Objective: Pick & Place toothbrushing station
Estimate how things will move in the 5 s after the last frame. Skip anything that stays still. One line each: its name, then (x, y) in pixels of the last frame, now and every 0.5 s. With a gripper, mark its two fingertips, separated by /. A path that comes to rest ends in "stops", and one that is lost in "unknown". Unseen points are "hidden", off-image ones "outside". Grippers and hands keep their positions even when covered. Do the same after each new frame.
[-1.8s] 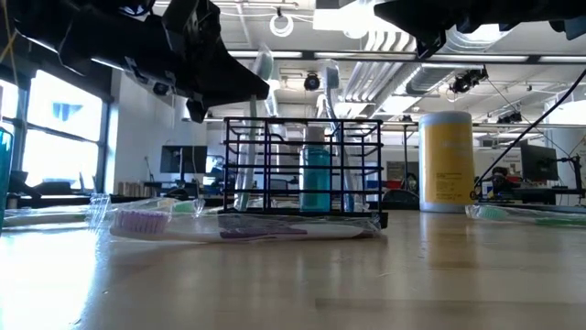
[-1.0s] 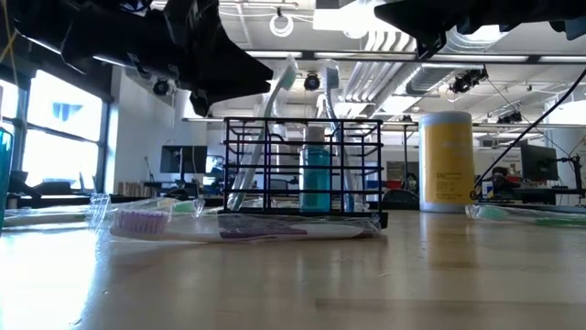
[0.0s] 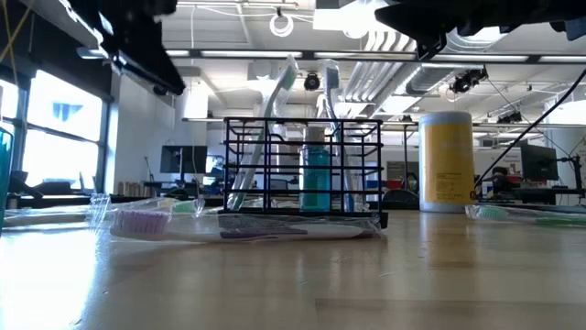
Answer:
wrapped orange toothbrush: (106, 210) (106, 210) (106, 210) (106, 210) (106, 210) (89, 205) (98, 173) (146, 102) (195, 30) (285, 2) (309, 11)
robot's left gripper: (182, 91)/(184, 88) (156, 141)/(161, 141) (140, 182)/(147, 183) (143, 204)/(149, 205) (140, 209)/(146, 211) (128, 223)/(129, 224) (126, 167)/(126, 167) (168, 36)/(168, 36) outside outside outside
robot's right gripper: outside/(374, 16) outside/(374, 16) outside/(375, 19) outside/(375, 19) (385, 0)/(375, 20) (386, 2)/(375, 22) (386, 2)/(375, 22) outside outside outside outside

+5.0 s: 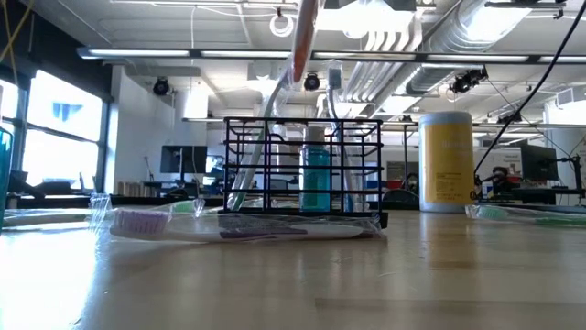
wrapped orange toothbrush: (309, 11) (313, 13) (314, 12) (329, 12) (346, 16) (356, 23) (356, 40) (365, 72) (367, 69) (359, 95) (356, 118)
robot's right gripper: outside outside outside outside outside outside outside (356, 15)/(356, 16) (359, 11)/(359, 12) (345, 41)/(345, 42) (340, 70)/(340, 71)

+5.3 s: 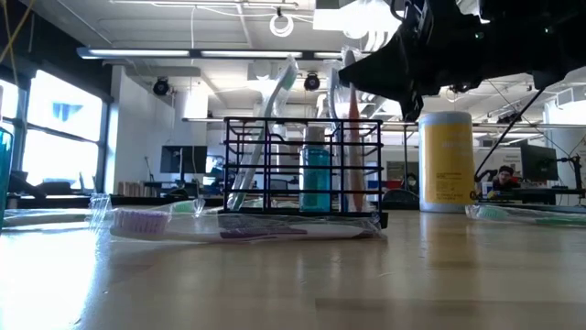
small blue mouthwash bottle: (2, 171) (2, 171) (2, 171) (2, 171) (2, 171) (2, 171) (2, 171) (2, 171) (1, 171) (0, 171) (60, 20)
robot's left gripper: outside outside outside outside (32, 33)/outside outside outside outside outside outside outside
robot's right gripper: (339, 78)/(339, 79) (340, 88)/(341, 93) (340, 70)/(341, 90) outside/(363, 26) stops

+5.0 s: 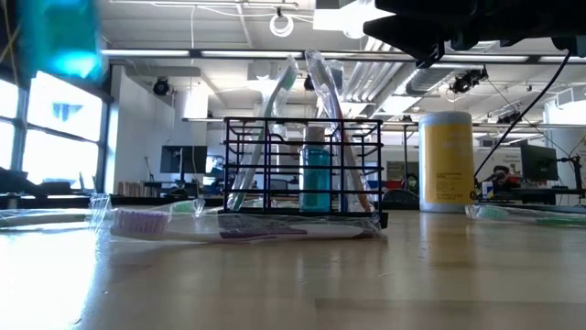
small blue mouthwash bottle: (60, 20) (173, 40) (286, 60) (287, 76) (292, 73) (292, 75) (292, 77) (291, 81) (288, 92) (284, 102) (286, 123)
robot's left gripper: outside outside (275, 61)/(282, 50) (278, 72)/(285, 64) (287, 71)/(286, 64) (290, 75)/(285, 70) (289, 75)/(281, 71) (285, 75)/(274, 73) (287, 74)/(272, 74) (284, 82)/(268, 83) (287, 103)/(269, 104)
robot's right gripper: (374, 4)/(363, 29) (371, 12)/(365, 32) (391, 10)/(396, 21) (399, 5)/(405, 14) (399, 6)/(405, 15) (399, 6)/(405, 15) (399, 8)/(405, 16) stops

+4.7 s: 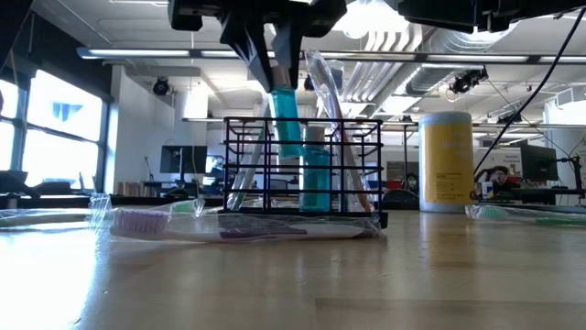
small blue mouthwash bottle: (286, 113) (287, 130) (289, 135) (299, 136) (298, 147) (298, 158) (299, 167) (299, 167) (301, 167) (306, 168) (307, 168)
robot's left gripper: (287, 93)/(270, 94) (286, 110)/(269, 111) (290, 113)/(271, 115) (298, 115)/(280, 117) (298, 113)/(280, 114) (297, 123)/(278, 124) (294, 148)/(276, 150) (294, 149)/(276, 150) (298, 149)/(273, 151) (313, 125)/(289, 126) (311, 125)/(287, 128)

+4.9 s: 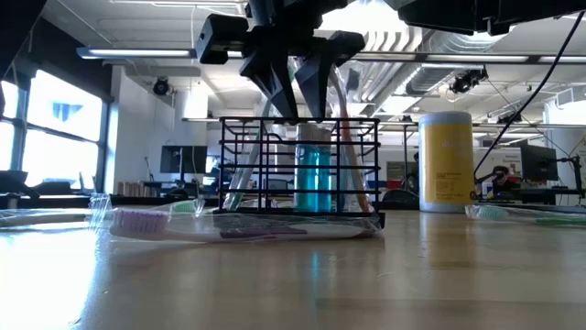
wrapped green toothbrush: (542, 216) (542, 216) (542, 216) (542, 216) (542, 216) (542, 216) (542, 216) (542, 216) (542, 216) (542, 216) (523, 187)
robot's left gripper: (313, 126)/(290, 128) (314, 110)/(289, 113) (286, 34)/(266, 32) outside outside (176, 53)/(165, 47) (186, 57)/(177, 50) (189, 69)/(179, 64) (193, 66)/(184, 62) (206, 73)/(197, 71) (208, 69)/(198, 68)
robot's right gripper: (399, 16)/(404, 21) (399, 16)/(404, 21) (400, 22)/(407, 26) outside outside outside (480, 105)/(488, 112) (513, 154)/(522, 155) (509, 201)/(517, 200) (526, 234)/(532, 229) (506, 217)/(506, 217)

